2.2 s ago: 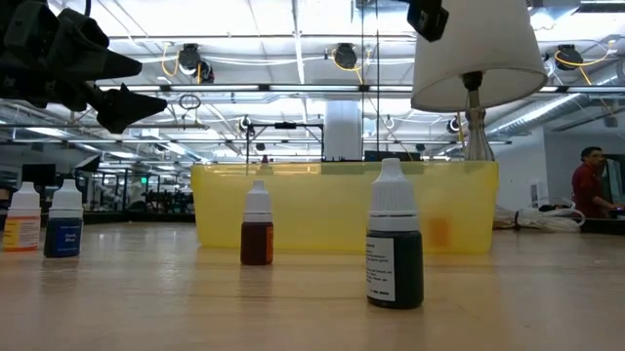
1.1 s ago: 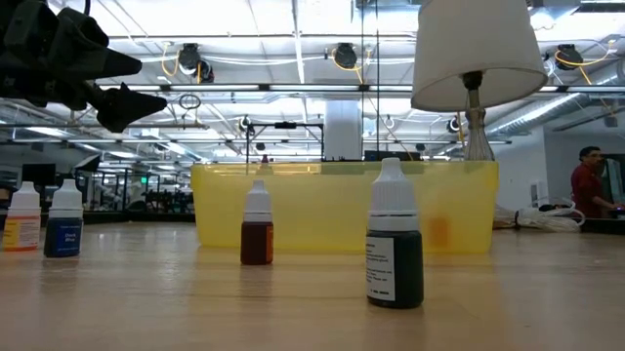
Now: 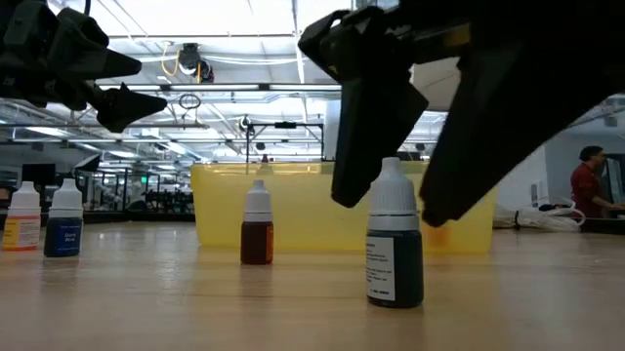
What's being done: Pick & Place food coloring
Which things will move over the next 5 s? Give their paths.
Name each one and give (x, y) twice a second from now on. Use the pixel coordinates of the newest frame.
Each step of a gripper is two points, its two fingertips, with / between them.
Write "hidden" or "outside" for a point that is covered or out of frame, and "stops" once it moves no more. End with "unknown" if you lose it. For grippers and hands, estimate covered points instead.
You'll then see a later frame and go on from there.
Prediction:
dark green food coloring bottle: (394, 235) (392, 234) (392, 234) (387, 233) hidden (366, 77) hidden hidden hidden hidden hidden
robot's right gripper: (414, 230)/(345, 206) (417, 261)/(348, 237) (411, 257)/(355, 239) (392, 250)/(368, 243) outside (363, 13)/(361, 18) (380, 171)/(379, 172) (383, 202)/(383, 203) (383, 211)/(381, 211) (380, 204)/(378, 205) (364, 113)/(361, 124)

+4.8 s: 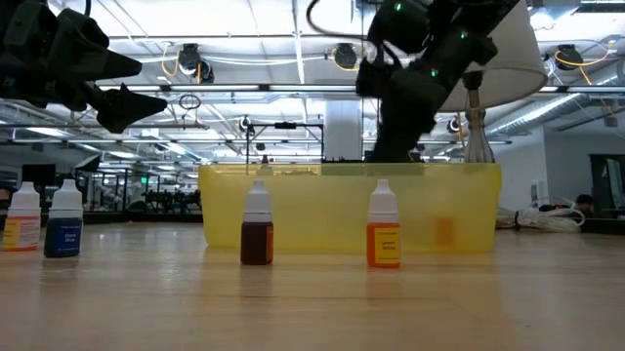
orange bottle labelled lemon yellow: (384, 225) (384, 225) (364, 232) (314, 247) (293, 250) (289, 250) (288, 251) (307, 210) (316, 94) (257, 36) (240, 78)
robot's left gripper: (170, 103)/(144, 68) (170, 103)/(144, 68) (170, 103)/(144, 67) (170, 103)/(144, 67) (170, 103)/(144, 68) (170, 103)/(144, 68) (170, 103)/(144, 68) (170, 103)/(144, 68) (170, 102)/(144, 66) (174, 81)/(162, 45) (187, 100)/(175, 83)
robot's right gripper: (364, 161)/(364, 166) (402, 32)/(381, 60) (390, 163)/(361, 161) (385, 209)/(357, 203) (348, 197)/(321, 190) (323, 237)/(301, 225) (314, 274)/(294, 255) (299, 261)/(295, 258) (341, 33)/(334, 40) (251, 38)/(251, 41) (254, 104)/(256, 104)

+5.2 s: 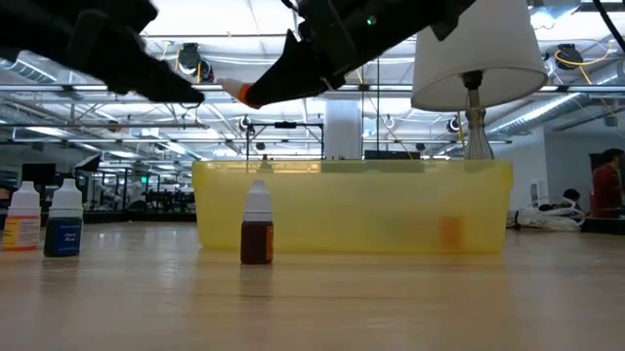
orange bottle labelled lemon yellow: (240, 92) (238, 89) (238, 89) (236, 84) (233, 79) (232, 76) (235, 74) (237, 73) (247, 111) hidden hidden
robot's left gripper: (211, 95)/(197, 84) (250, 75)/(231, 68) (250, 78)/(238, 76) (247, 79)/(240, 78) (243, 88)/(237, 88) (245, 76)/(237, 75) (243, 73)/(236, 73) (242, 76)/(239, 75) (259, 88)/(259, 86) (269, 183)/(267, 182) (271, 219)/(270, 219)
robot's right gripper: (246, 97)/(248, 97) (244, 92)/(245, 93) (244, 92)/(245, 93) (237, 80)/(238, 81) (237, 80)/(238, 81) (238, 82)/(239, 83) (238, 83)/(240, 84) (239, 84)/(241, 85) (319, 33)/(318, 41) outside outside/(383, 6)

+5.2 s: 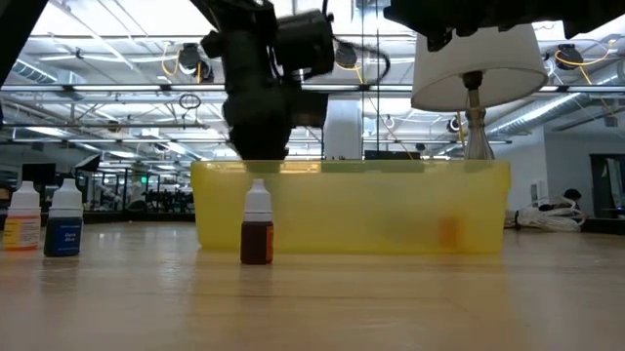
dark red food coloring bottle: (257, 223) (257, 223) (257, 223) (257, 223) (257, 223) (257, 223) (250, 196) (260, 175) (334, 179) (391, 197) (410, 220)
robot's left gripper: (281, 203)/(279, 200) (286, 130)/(284, 110) (233, 72)/(214, 36) (187, 53)/(153, 10) (178, 48)/(134, 1) (177, 47)/(135, 3) (177, 47)/(135, 3) (177, 47)/(135, 3) (176, 53)/(134, 10) stops
robot's right gripper: outside/(383, 6) outside outside (276, 35)/(258, 57) (270, 184)/(258, 178) (266, 228)/(253, 217) (253, 222)/(246, 215) (237, 96)/(235, 98) (329, 115)/(328, 117) (382, 191)/(379, 192) (399, 213)/(391, 214)

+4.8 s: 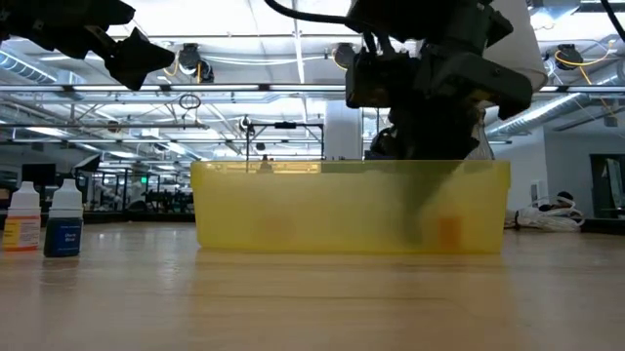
robot's left gripper: (175, 54)/(134, 11) (175, 54)/(134, 11) (168, 75)/(131, 30) (172, 62)/(136, 11) (174, 59)/(135, 13) (135, 100)/(111, 56) outside (21, 216)/outside (54, 213)/(23, 204) (59, 224)/(21, 219) (52, 226)/(12, 219)
robot's right gripper: (398, 212)/(394, 212) (389, 198)/(379, 201) outside/(378, 10) (456, 21)/(444, 34) (484, 46)/(473, 60) (483, 52)/(473, 64) stops

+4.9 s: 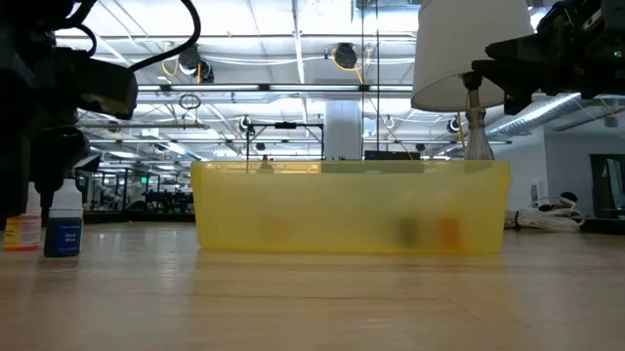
orange bottle with yellow-white label: (23, 217) (61, 215) (124, 220) (253, 244) stops
dark blue food coloring bottle: (64, 219) (64, 219) (64, 219) (64, 219) (64, 219) (64, 219) (64, 219) (71, 219) (131, 183) (203, 137) (247, 109)
robot's left gripper: (52, 226)/(12, 219) (37, 226)/(16, 221) (41, 202)/(41, 202) (47, 161)/(40, 156) (104, 165)/(66, 149) (83, 229)/(32, 227) (90, 234)/(43, 235) (83, 234)/(56, 235) (95, 225)/(80, 225) (215, 102)/(208, 100) (258, 163)/(252, 162)

